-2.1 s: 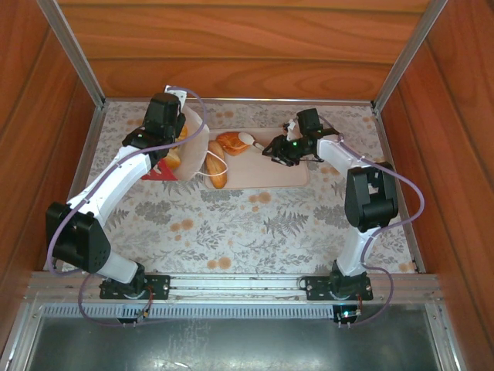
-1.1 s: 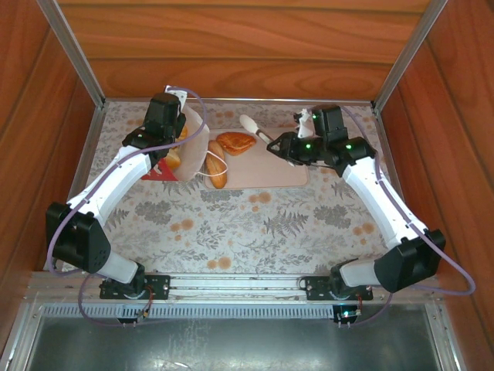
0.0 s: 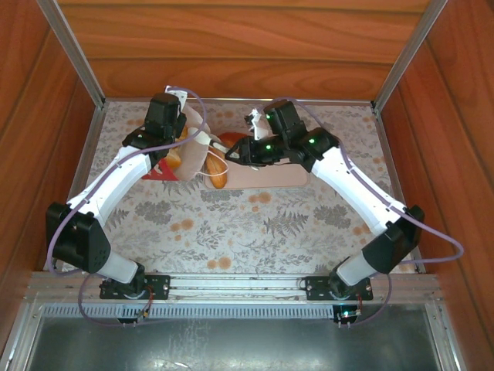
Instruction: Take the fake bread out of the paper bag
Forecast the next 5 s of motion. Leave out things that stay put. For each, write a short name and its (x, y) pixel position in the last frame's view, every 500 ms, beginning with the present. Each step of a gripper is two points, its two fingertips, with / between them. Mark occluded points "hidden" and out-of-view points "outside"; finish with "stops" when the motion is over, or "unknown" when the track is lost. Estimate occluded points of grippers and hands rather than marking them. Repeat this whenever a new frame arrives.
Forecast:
white-tipped tongs: (223, 149) (213, 149) (203, 149) (195, 148) (191, 144) stops
robot's right gripper: (226, 158)/(235, 159) (213, 156)/(222, 157) (205, 162)/(215, 164) (198, 152)/(208, 156) (194, 147)/(204, 153) (191, 142)/(200, 148) (191, 145)/(201, 151) (195, 147)/(205, 153) (195, 144)/(205, 150) (193, 144)/(203, 150) (191, 145)/(199, 150)

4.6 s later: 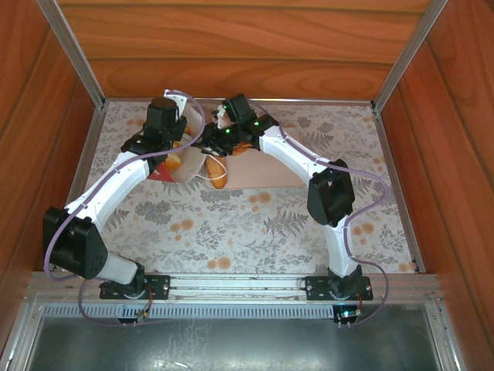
white-tipped tongs: (190, 144) (189, 143) (192, 141) (201, 142) (210, 144) (218, 145) (230, 143) (244, 144) (270, 142) (295, 151) (291, 164)
twisted pastry: (172, 143) (172, 142) (172, 141) (174, 140) (180, 139) (186, 136) (196, 130) (212, 129) (239, 124) (269, 135) (263, 155)
robot's right gripper: (193, 144)/(202, 150) (191, 144)/(198, 149) (194, 146)/(201, 149) (203, 147)/(208, 149) (215, 150)/(221, 151) (222, 152)/(227, 153) (234, 151)/(240, 151) (245, 153)/(251, 153) (275, 143)/(281, 144) (296, 163)/(302, 163) (292, 172)/(298, 171)

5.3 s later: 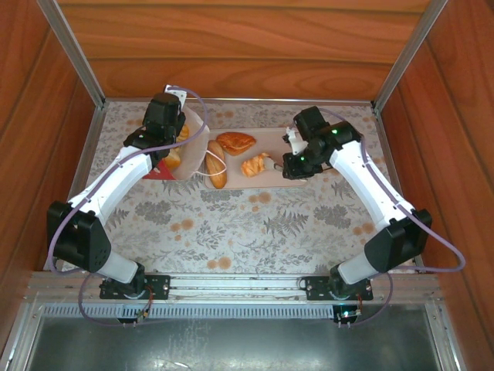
white-tipped tongs: (284, 169) (272, 165) (268, 164) (267, 159) (266, 154) (259, 144) (228, 147) (211, 145) (204, 141) (200, 139) (198, 139)
twisted pastry: (255, 165) (243, 163) stops
robot's right gripper: (284, 176)/(290, 175) (272, 171)/(277, 170) (266, 169)/(272, 169) (263, 165)/(271, 165) (265, 160)/(273, 161) (261, 152)/(269, 153) (231, 154)/(240, 152) (212, 156)/(222, 152) (210, 150)/(221, 146) stops

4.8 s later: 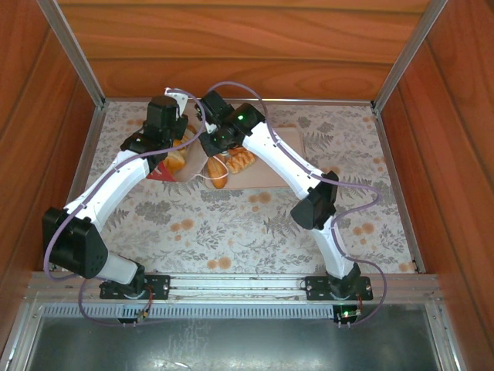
white-tipped tongs: (198, 138) (197, 139) (198, 139) (197, 140) (197, 140) (200, 139) (210, 138) (222, 142) (241, 144) (263, 150) (279, 168)
striped croissant: (181, 134) (181, 133) (182, 132) (182, 132) (182, 133) (183, 132) (186, 129) (190, 128) (204, 124) (227, 130) (245, 154)
robot's right gripper: (208, 147)/(218, 143) (208, 149)/(218, 145) (211, 147)/(222, 142) (209, 147)/(219, 143) (209, 146)/(217, 143) (212, 148)/(219, 145) (215, 146)/(222, 143) (225, 151)/(232, 149) (240, 151)/(247, 149) (276, 154)/(284, 153) (299, 175)/(306, 175)

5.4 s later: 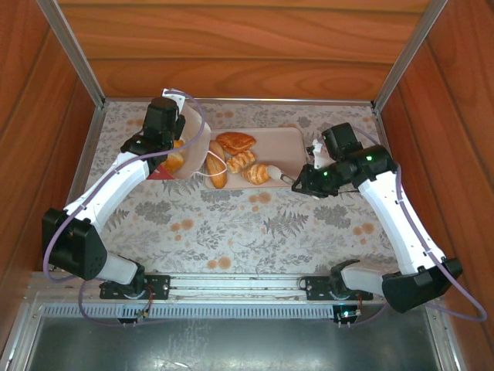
white-tipped tongs: (293, 182) (293, 183) (293, 180) (295, 175) (295, 173) (296, 169) (287, 155) (260, 145) (239, 147) (227, 152) (218, 161)
robot's left gripper: (166, 110)/(166, 110) (165, 110)/(165, 110) (165, 110)/(165, 110) (165, 110)/(165, 110) (165, 111)/(166, 111) (166, 111)/(166, 111) (168, 111)/(168, 111) (170, 112)/(170, 112) (172, 114)/(172, 114) (178, 120)/(178, 120) (184, 124)/(184, 124)
robot's right gripper: (293, 189)/(300, 190) (293, 188)/(299, 190) (294, 185)/(300, 188) (294, 178)/(299, 181) (293, 176)/(302, 180) (294, 175)/(302, 178) (291, 158)/(299, 161) (264, 152)/(273, 154) (242, 155)/(251, 155) (228, 159)/(238, 158) (220, 169)/(229, 168)

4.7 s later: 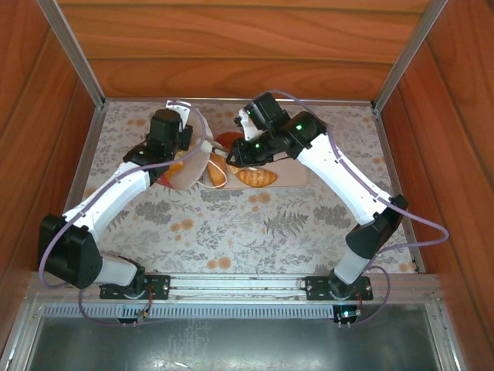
white-tipped tongs: (224, 155) (214, 165) (208, 166) (202, 172) (198, 171) (197, 171) (197, 173) (197, 173) (195, 172) (197, 170) (205, 165)
robot's right gripper: (228, 162)/(237, 162) (217, 171)/(227, 171) (212, 172)/(221, 170) (206, 178)/(217, 174) (203, 177)/(213, 172) (201, 178)/(212, 173) (203, 179)/(213, 174) (202, 179)/(213, 173) (199, 178)/(210, 173) (202, 176)/(210, 172) (213, 170)/(222, 167)

